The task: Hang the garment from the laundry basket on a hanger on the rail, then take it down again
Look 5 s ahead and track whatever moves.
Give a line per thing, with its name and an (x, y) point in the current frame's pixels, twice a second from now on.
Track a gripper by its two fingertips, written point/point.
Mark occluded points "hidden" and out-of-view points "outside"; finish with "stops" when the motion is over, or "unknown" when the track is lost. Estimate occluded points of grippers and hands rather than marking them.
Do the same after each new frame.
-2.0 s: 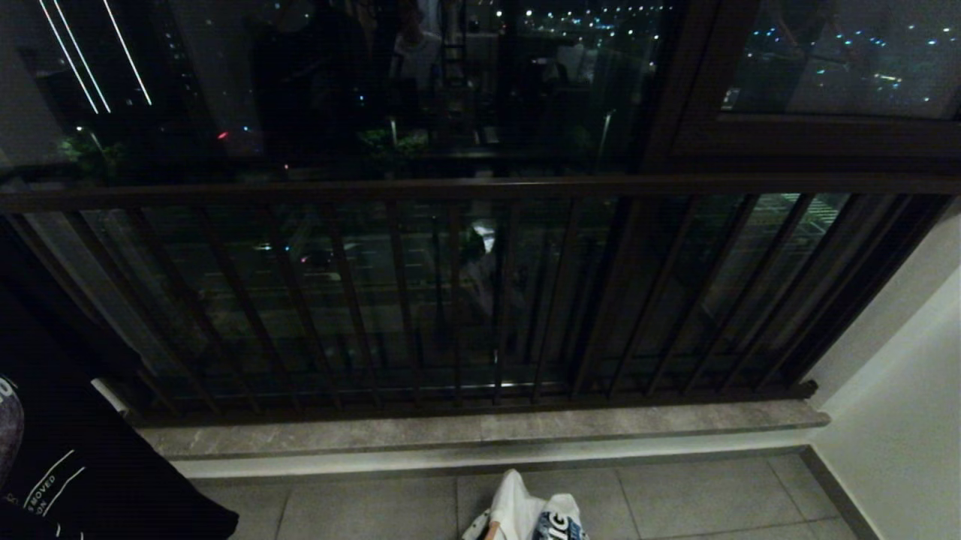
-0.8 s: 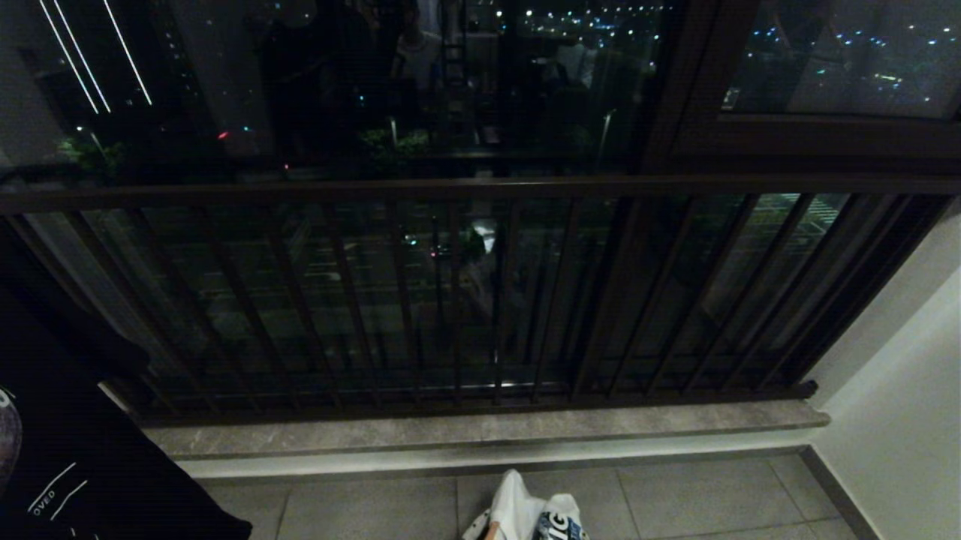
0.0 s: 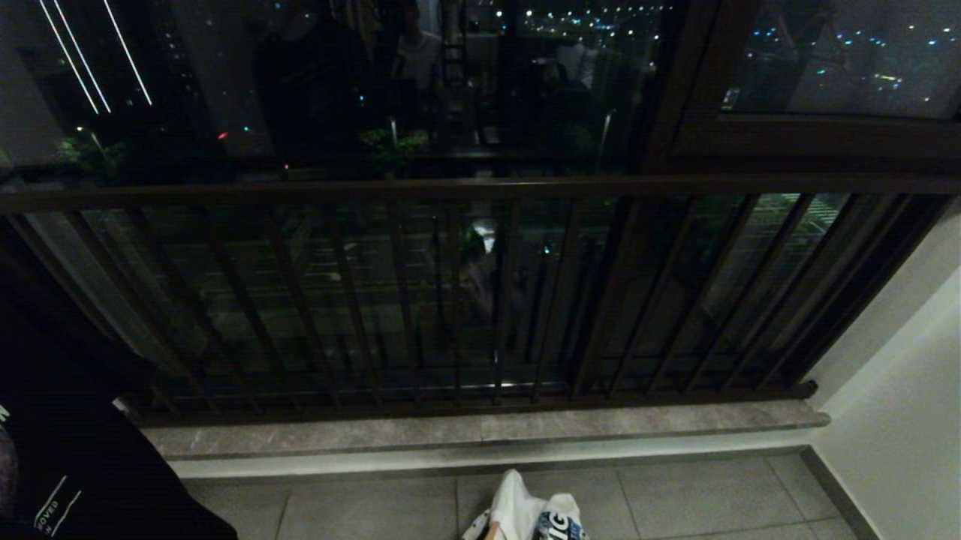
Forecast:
black printed T-shirt: (34, 447) (33, 420) (24, 422) (19, 432) (42, 397) (80, 440) (54, 430) (35, 416) (47, 405) (48, 400) (46, 395)

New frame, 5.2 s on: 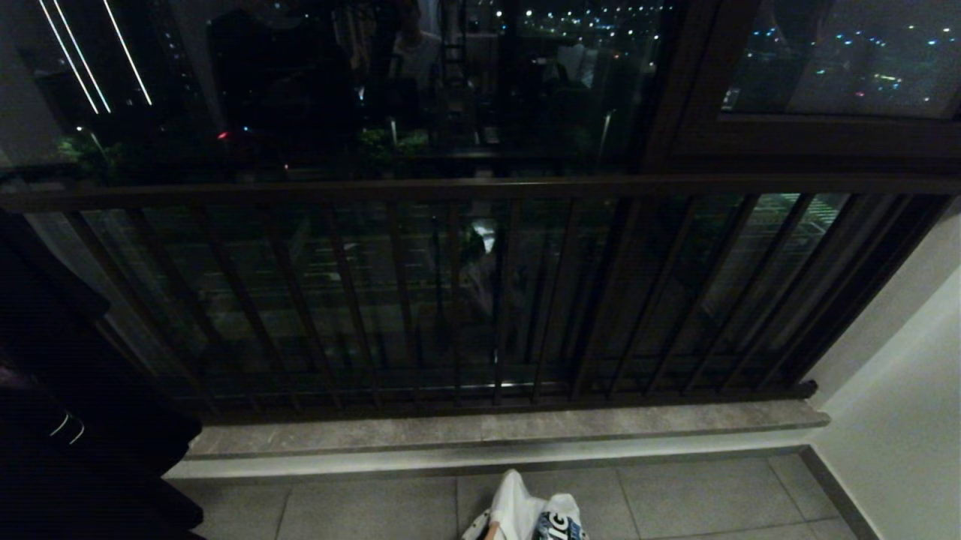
black printed T-shirt: (45, 393) (49, 380) (56, 370) (48, 359) (53, 351) (57, 343) (54, 345) (51, 339) (56, 331) (54, 336) (53, 339)

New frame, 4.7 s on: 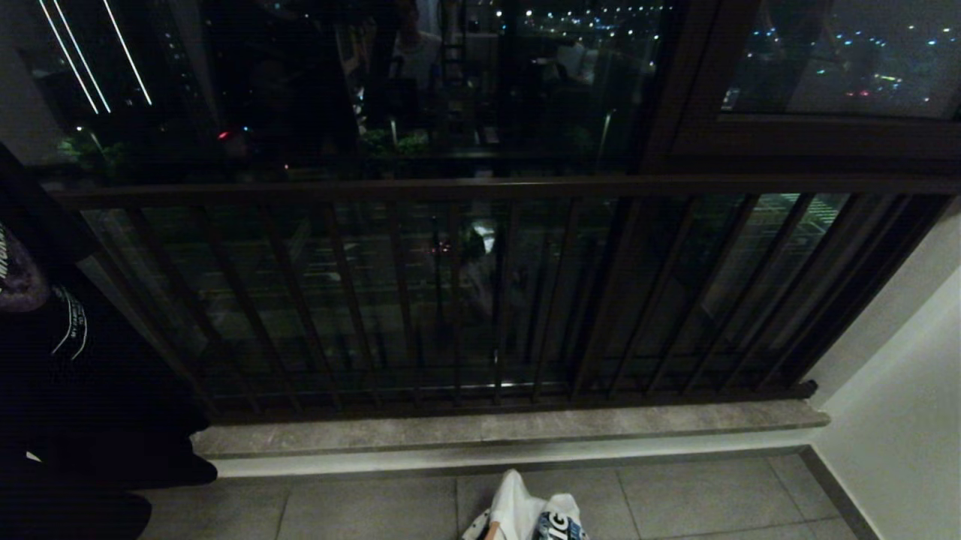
black printed T-shirt: (53, 339) (54, 339) (65, 362) (68, 388) (75, 402) (84, 407) (92, 409) (96, 416) (95, 424) (100, 419) (101, 418)

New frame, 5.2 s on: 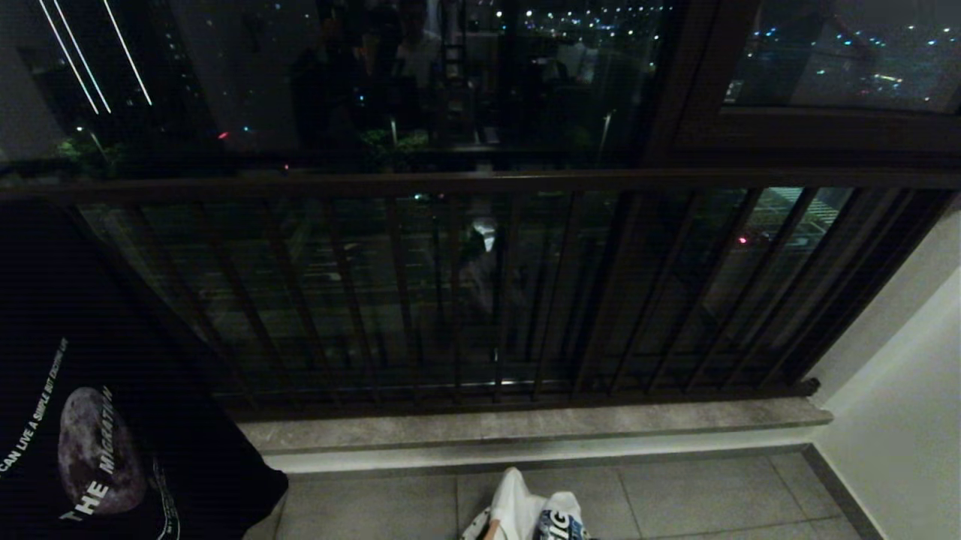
black printed T-shirt: (99, 418) (96, 417) (98, 409) (96, 410) (93, 411) (94, 410) (99, 409) (97, 409) (94, 408) (92, 402) (91, 395)

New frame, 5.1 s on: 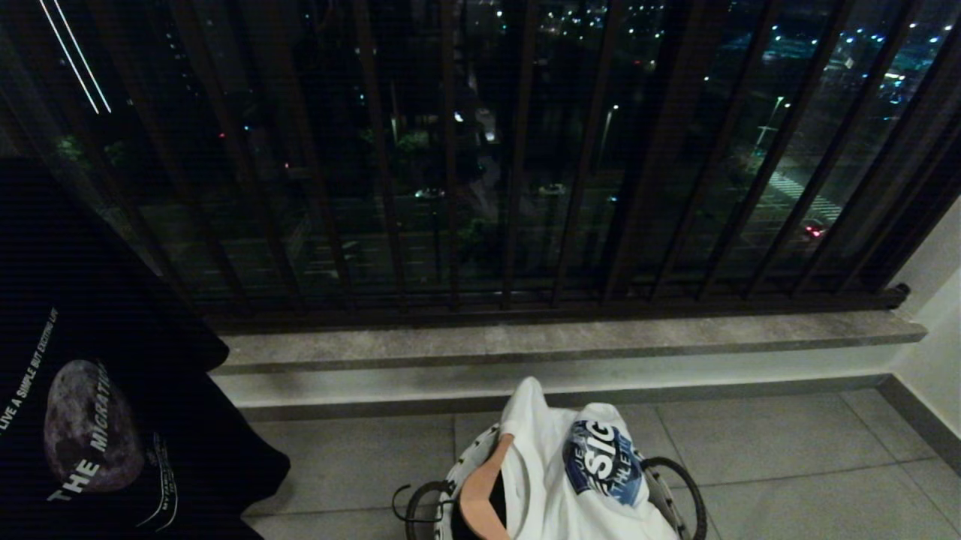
black printed T-shirt: (90, 393) (96, 364) (129, 342) (181, 323) (258, 327) (335, 331) (398, 354) (459, 379) (471, 424) (466, 437) (466, 450)
wooden hanger with black hook: hidden hidden (4, 91) (49, 46) (202, 38) (345, 30) hidden hidden hidden hidden hidden
black robot gripper: outside outside outside outside outside (340, 41)/(360, 50) (444, 117)/(463, 125) (539, 192)/(557, 200) (520, 255)/(538, 262) (490, 272)/(508, 280) (457, 284)/(475, 291)

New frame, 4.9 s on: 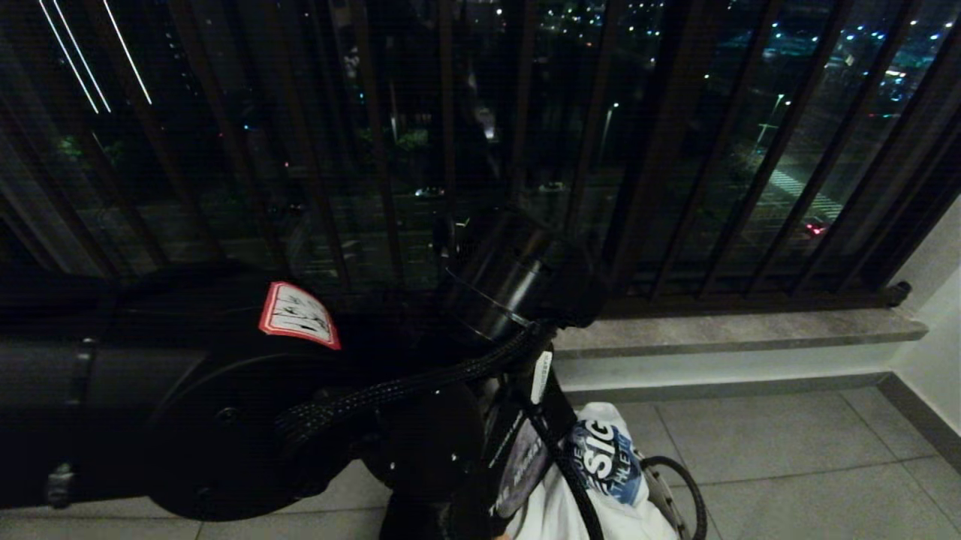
black printed T-shirt: (466, 442) (470, 466) (494, 471) (509, 478) (516, 480) (518, 482) stops
wooden hanger with black hook: hidden hidden (562, 393) (583, 409) (611, 430) (635, 441) (649, 448) (653, 458) (655, 469) (656, 482) (658, 496)
black robot gripper: (451, 270)/(468, 278) (482, 323)/(499, 326) (535, 381)/(546, 366) (577, 422)/(587, 398) (604, 445)/(616, 418) (628, 456)/(641, 429) (640, 465)/(655, 436) (645, 476)/(662, 447) (647, 485)/(666, 456) (638, 492)/(669, 460) (630, 499)/(672, 464)

